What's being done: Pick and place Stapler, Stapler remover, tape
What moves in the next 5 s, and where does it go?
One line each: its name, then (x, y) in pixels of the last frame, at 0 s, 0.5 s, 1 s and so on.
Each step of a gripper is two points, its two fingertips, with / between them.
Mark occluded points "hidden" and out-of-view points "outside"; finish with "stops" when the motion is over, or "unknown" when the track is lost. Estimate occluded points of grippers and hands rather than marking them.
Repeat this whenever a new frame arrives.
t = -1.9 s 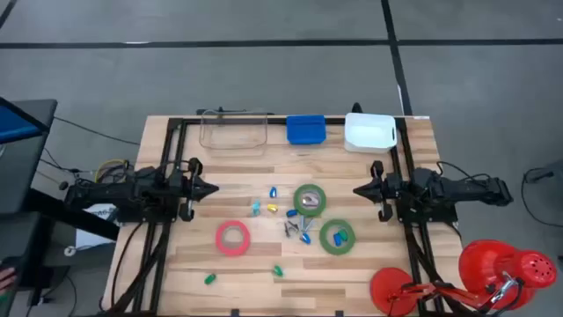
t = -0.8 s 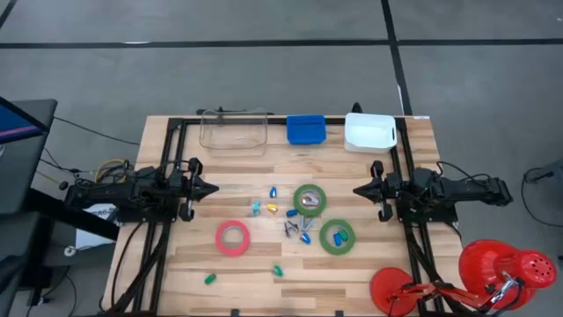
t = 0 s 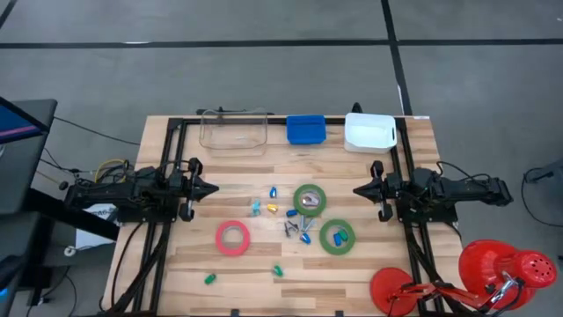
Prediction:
robot's right gripper: (353, 191)/(353, 191) (353, 191)/(353, 191) (353, 190)/(353, 190) (367, 176)/(367, 176) (375, 157)/(375, 157) (370, 147)/(370, 147) (355, 152)/(355, 152) (339, 162)/(339, 162) (324, 171)/(324, 171) (314, 180)/(314, 180) (317, 184)/(319, 179)

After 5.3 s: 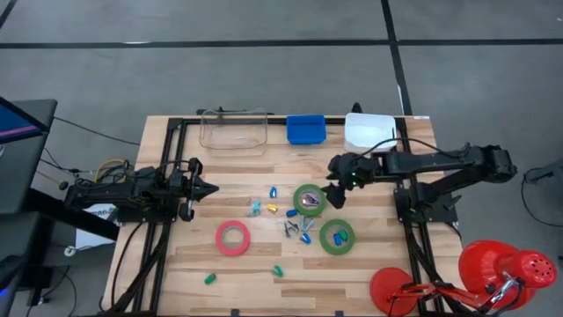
green tape roll: (310, 200) (310, 200) (310, 200) (310, 200) (310, 200) (310, 200) (312, 200) (307, 196) (298, 186) (289, 177) (281, 157)
robot's right gripper: (321, 189)/(327, 179) (325, 192)/(332, 180) (321, 199)/(328, 187) (317, 194)/(325, 183) (316, 196)/(324, 185) (317, 195)/(323, 187) (318, 192)/(320, 189) (317, 191)/(319, 188) (307, 182)/(309, 178) (296, 167)/(298, 163) (286, 143)/(288, 139)

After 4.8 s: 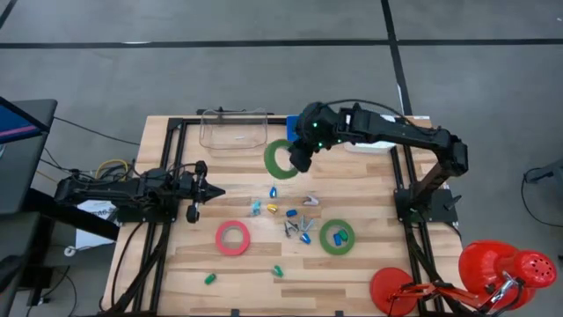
green tape roll: (282, 159) (277, 152) (276, 153) (271, 149) (268, 145) (264, 147) (259, 149) (255, 151) (252, 151) (249, 151) (248, 150)
robot's left gripper: (225, 192)/(225, 192) (225, 192)/(225, 192) (219, 185)/(219, 185) (200, 172)/(200, 172) (220, 163)/(218, 167) (243, 155)/(235, 170) (247, 155)/(239, 171) (246, 152)/(238, 168) (245, 151)/(239, 164) (243, 155)/(241, 160) (243, 154)/(241, 158)
robot's right gripper: (289, 149)/(291, 145) (283, 141)/(284, 137) (281, 143)/(282, 139) (276, 138)/(277, 134) (273, 133)/(274, 129) (271, 131)/(272, 126) (267, 137)/(268, 133) (255, 141)/(256, 136) stops

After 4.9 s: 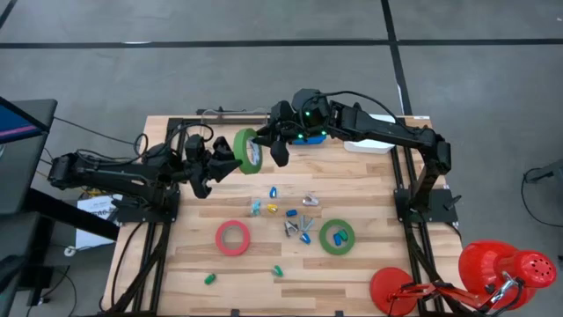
green tape roll: (248, 151) (246, 146) (246, 132) (242, 121) (242, 117) (245, 124) (248, 128) (253, 130) (258, 132) stops
robot's left gripper: (243, 155)/(241, 160) (243, 153)/(241, 156) (248, 137)/(248, 140) (242, 117)/(244, 119) (249, 119)/(251, 121) (253, 128)/(255, 130) (253, 130)/(256, 132) (250, 131)/(258, 135) (249, 130)/(257, 134) (258, 145)/(259, 154) (255, 175)/(253, 186)
robot's right gripper: (254, 141)/(255, 135) (262, 137)/(265, 124) (289, 126)/(289, 114) (291, 132)/(292, 123) (291, 132)/(292, 124) (292, 133)/(293, 125) (292, 132)/(293, 125) (292, 132)/(293, 125) (292, 131)/(293, 124) (296, 132)/(298, 125) (297, 133)/(298, 126)

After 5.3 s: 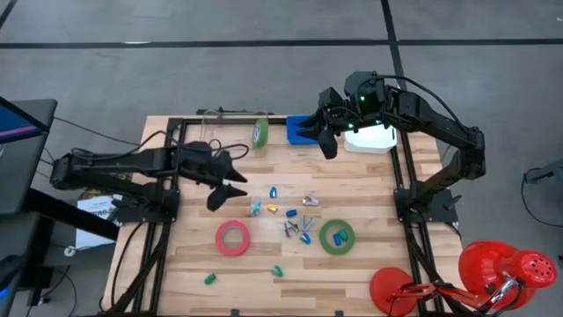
red tape roll: (232, 238) (232, 238) (232, 238) (232, 238) (232, 238) (232, 239) (231, 239) (235, 223) (242, 185) (243, 156) (240, 144)
robot's left gripper: (247, 183)/(246, 195) (237, 198)/(239, 211) (235, 216)/(236, 229) (228, 223)/(229, 237) (226, 220)/(228, 234) (226, 224)/(227, 231) (226, 225)/(227, 230) (233, 209)/(234, 213) (237, 172)/(239, 176) (230, 133)/(233, 136) (216, 109)/(220, 111)

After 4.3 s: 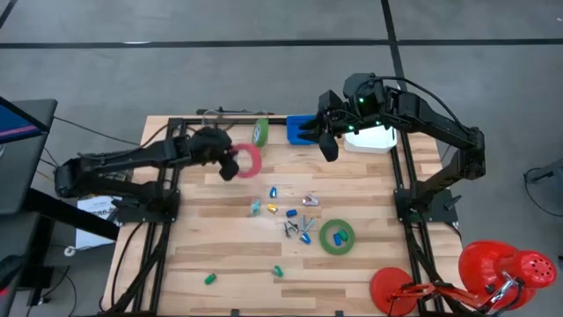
red tape roll: (245, 160) (241, 149) (238, 137) (235, 126) (235, 129) (232, 137) stops
robot's left gripper: (235, 147)/(238, 151) (220, 113)/(225, 116) (215, 109)/(220, 111) (223, 118)/(227, 121) (224, 118)/(229, 122) (221, 116)/(233, 124) (240, 133)/(249, 143) (259, 164)/(261, 178) (262, 190)/(257, 205) (253, 198)/(246, 210) (251, 201)/(246, 209)

